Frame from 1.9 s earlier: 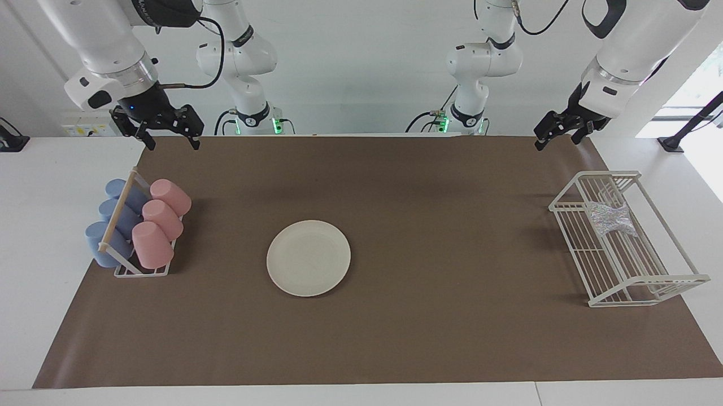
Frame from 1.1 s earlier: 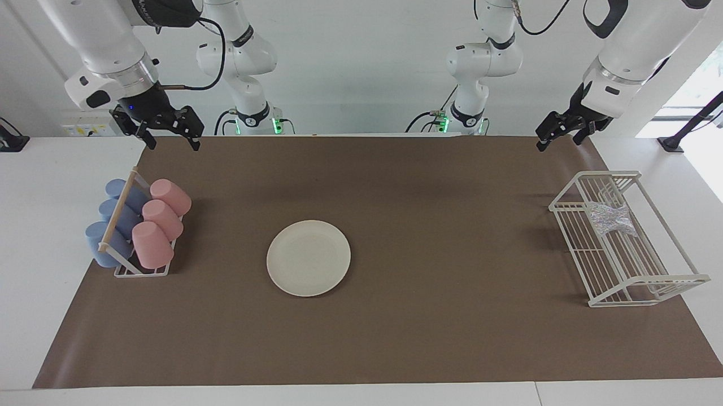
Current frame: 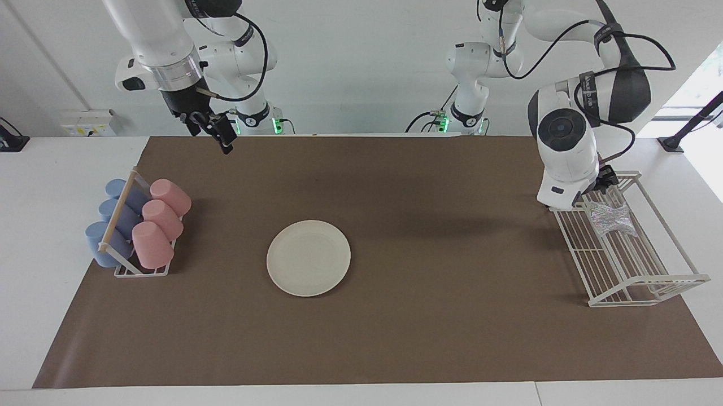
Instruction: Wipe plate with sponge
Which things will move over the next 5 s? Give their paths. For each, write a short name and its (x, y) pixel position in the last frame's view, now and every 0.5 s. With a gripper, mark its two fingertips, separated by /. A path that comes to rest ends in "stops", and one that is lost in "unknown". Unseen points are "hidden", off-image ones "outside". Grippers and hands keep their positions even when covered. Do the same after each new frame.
silver mesh sponge: (611, 219) (611, 219) (611, 219) (613, 220) (617, 219) (597, 210) (552, 187) (500, 166) (447, 151) (413, 143) (393, 141)
robot's left gripper: (562, 203)/(601, 189) (578, 220)/(617, 206) (583, 222)/(617, 209) (599, 218)/(610, 214) (607, 216)/(608, 216) (594, 198)/(595, 197) (545, 175)/(546, 175) (516, 158)/(517, 158) (464, 140)/(464, 140) (427, 133)/(427, 134) (402, 133)/(402, 133)
robot's right gripper: (196, 135)/(227, 152) (235, 127)/(247, 153) (254, 123)/(262, 151) (254, 122)/(261, 150) (261, 124)/(270, 151) (289, 124)/(298, 154) (311, 122)/(322, 152) (311, 122)/(321, 152) (312, 126)/(322, 155) (313, 127)/(321, 156) (349, 127)/(354, 154)

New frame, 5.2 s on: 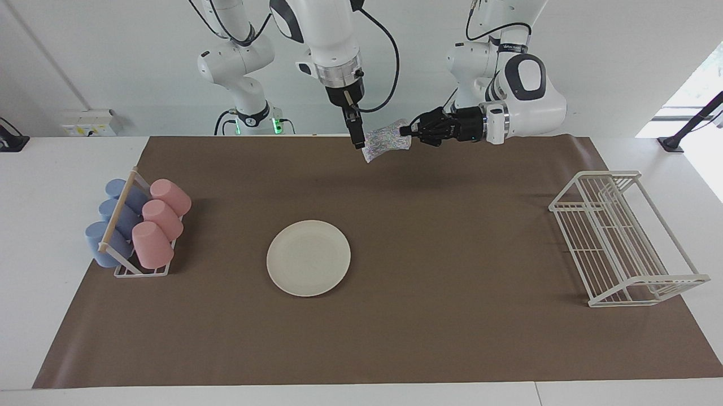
silver mesh sponge: (386, 141) (386, 141) (387, 141) (389, 139) (381, 146) (357, 175) (328, 226) (311, 251) (310, 251) (323, 245) (313, 249)
robot's left gripper: (403, 132)/(403, 133) (404, 131)/(404, 132) (404, 131)/(404, 132) (404, 131)/(404, 131) (404, 125)/(404, 130) (428, 128)/(437, 145) (463, 142)/(479, 154) (476, 149)/(496, 158) (485, 152)/(509, 159) (489, 155)/(513, 160) (489, 157)/(513, 162)
robot's right gripper: (354, 122)/(360, 148) (368, 126)/(377, 149) (371, 130)/(378, 153) (380, 138)/(382, 142) (380, 140)/(381, 141) (342, 182)/(343, 184) (318, 236)/(319, 238) (311, 251)/(312, 252) (298, 255)/(299, 256) (316, 249)/(317, 250) (303, 254)/(304, 255)

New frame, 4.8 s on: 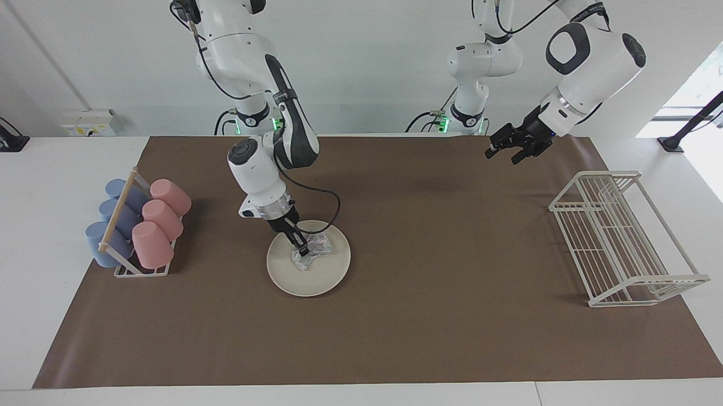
silver mesh sponge: (311, 249) (318, 248) (330, 243) (341, 206) (364, 169) (376, 162) (385, 160) (387, 159) (384, 161) (382, 161) (388, 162)
robot's left gripper: (489, 156)/(513, 161) (490, 157)/(514, 163) (489, 158)/(514, 163) (489, 159)/(512, 162) (473, 151)/(487, 158) (452, 149)/(456, 160) (425, 164)/(429, 172) (408, 158)/(414, 167) (405, 162)/(405, 163) (404, 161)/(404, 161) (413, 166)/(413, 166)
robot's right gripper: (304, 253)/(305, 255) (313, 250)/(314, 251) (324, 248)/(325, 249) (329, 215)/(330, 217) (356, 169)/(357, 171) (381, 160)/(382, 162) (379, 162)/(380, 164) (379, 162)/(379, 164) (377, 163)/(378, 165) (373, 159)/(377, 169) (329, 151)/(348, 175)

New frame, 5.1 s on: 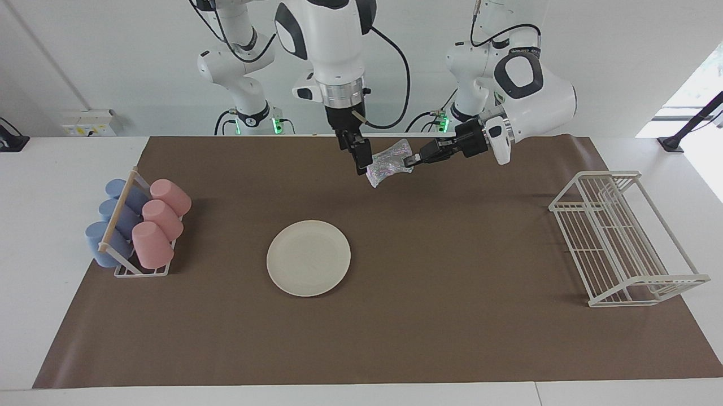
silver mesh sponge: (390, 162) (442, 183) (494, 177) (531, 173) (585, 179) (610, 193) (608, 202) (603, 205) stops
robot's left gripper: (422, 170)/(422, 171) (463, 183)/(463, 183) (507, 181)/(508, 181) (554, 171)/(555, 170) (595, 168)/(596, 167) (609, 190)/(611, 189) (602, 200)/(603, 200) (592, 201)/(593, 200) (586, 202)/(599, 196) (574, 205)/(610, 188) (573, 193)/(613, 175)
robot's right gripper: (310, 152)/(332, 174) (222, 154)/(258, 164) (189, 146)/(231, 147) (159, 142)/(200, 141) stops

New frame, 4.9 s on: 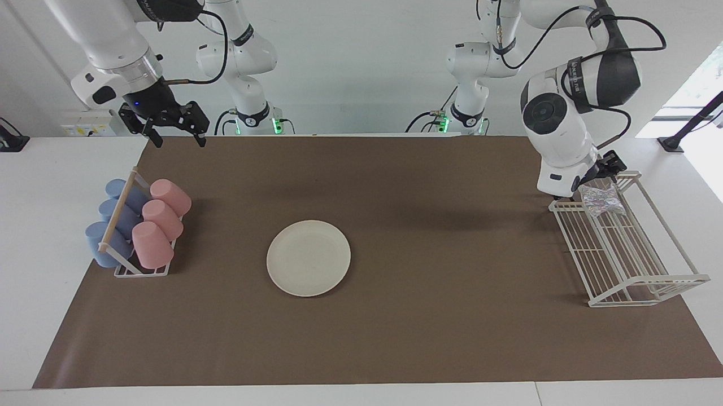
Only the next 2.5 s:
robot's left gripper: (574, 197)/(613, 180) (574, 169)/(615, 153) (552, 155)/(588, 145) (542, 132)/(577, 126) (535, 135)/(570, 131) (532, 136)/(567, 132)

